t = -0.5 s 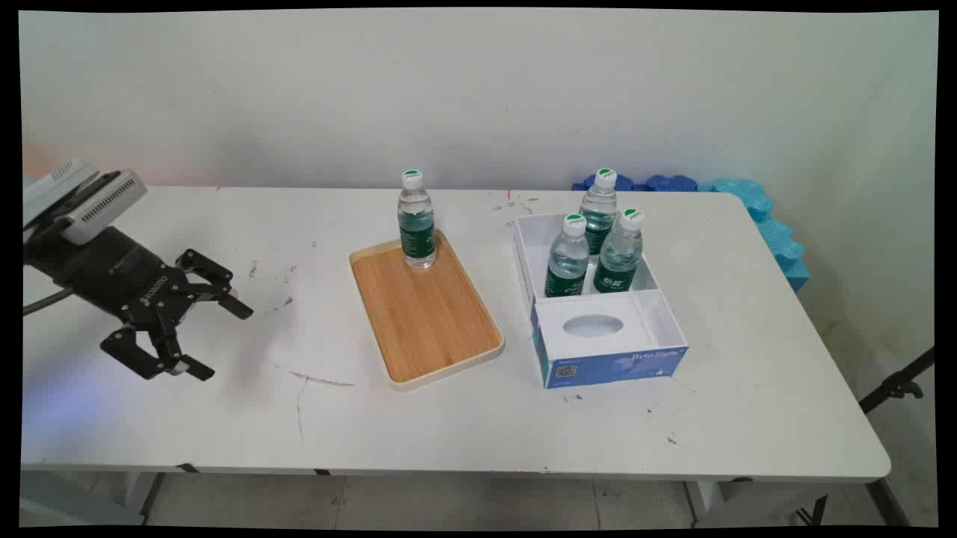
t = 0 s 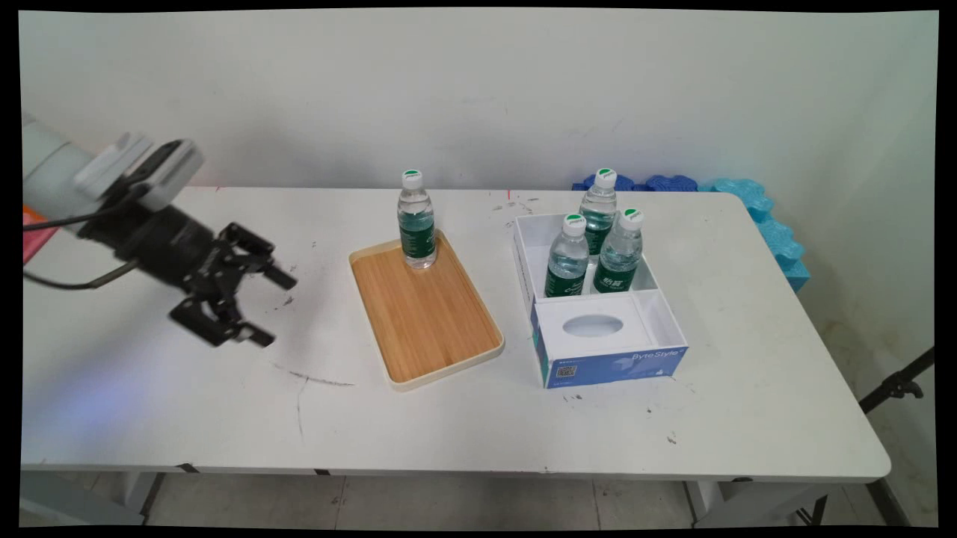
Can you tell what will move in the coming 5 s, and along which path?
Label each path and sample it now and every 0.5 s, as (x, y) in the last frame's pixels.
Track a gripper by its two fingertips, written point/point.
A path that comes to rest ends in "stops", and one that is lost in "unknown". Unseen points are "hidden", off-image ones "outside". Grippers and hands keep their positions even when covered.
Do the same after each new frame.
water bottle with green label: (567, 265) (567, 265) (567, 265) (567, 265) (567, 265) (567, 265) (568, 265) (569, 265) (571, 265) (571, 252) (562, 229)
black robot gripper: (272, 341)/(295, 282) (358, 308)/(366, 255) (444, 275)/(437, 228) (515, 254)/(497, 211) (556, 259)/(535, 218) (574, 266)/(554, 227) (582, 271)/(564, 233) (585, 270)/(570, 238) (586, 266)/(574, 245) (586, 249)/(576, 231) (576, 224)/(565, 206)

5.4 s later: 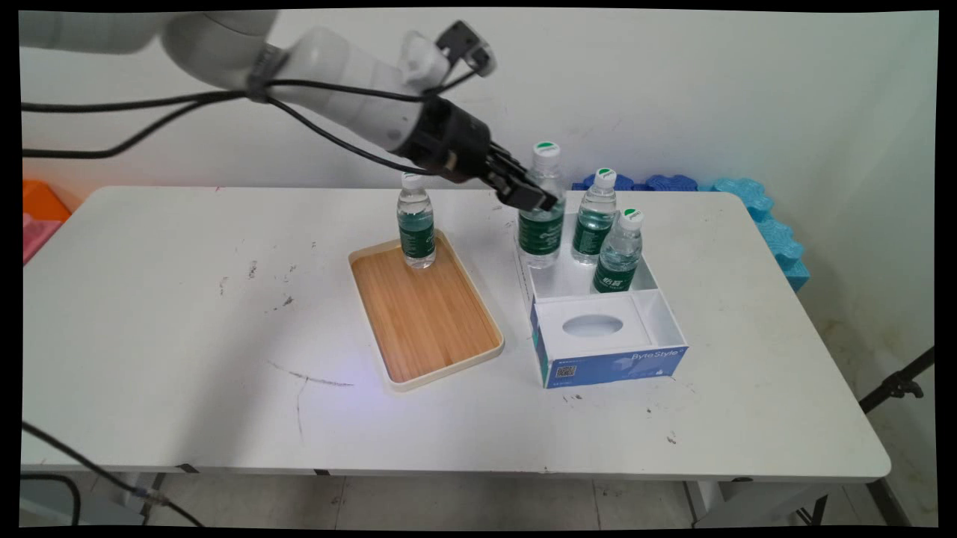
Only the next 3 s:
water bottle with green label: (541, 208) (492, 211) (449, 232) (425, 249) (416, 261) (411, 265) (407, 266)
black robot gripper: (555, 203)/(546, 185) (501, 205)/(495, 185) (453, 230)/(450, 209) (429, 246)/(428, 227) (421, 258)/(419, 238) (414, 267)/(412, 242) (407, 275)/(402, 242)

